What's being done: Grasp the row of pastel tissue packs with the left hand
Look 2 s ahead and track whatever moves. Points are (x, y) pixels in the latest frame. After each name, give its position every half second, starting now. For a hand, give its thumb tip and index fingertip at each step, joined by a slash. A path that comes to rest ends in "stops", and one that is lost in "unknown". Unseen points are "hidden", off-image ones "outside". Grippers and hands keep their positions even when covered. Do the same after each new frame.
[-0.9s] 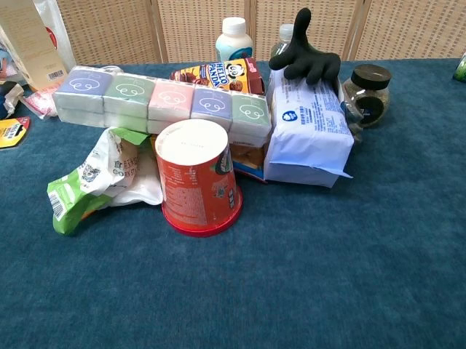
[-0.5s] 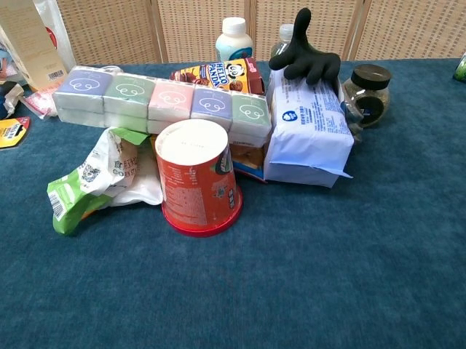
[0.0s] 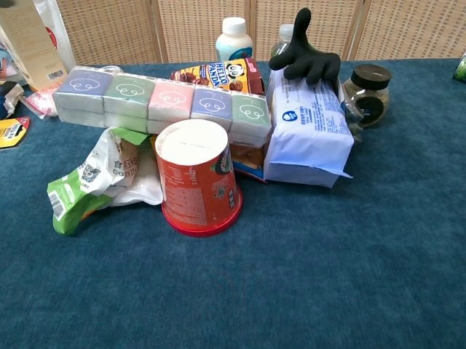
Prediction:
row of pastel tissue packs: (162, 105) (162, 105) (162, 102) (160, 71) (175, 2)
left robot hand: outside (69, 121)/(111, 32) (110, 114)/(138, 43) (108, 92)/(110, 56) outside

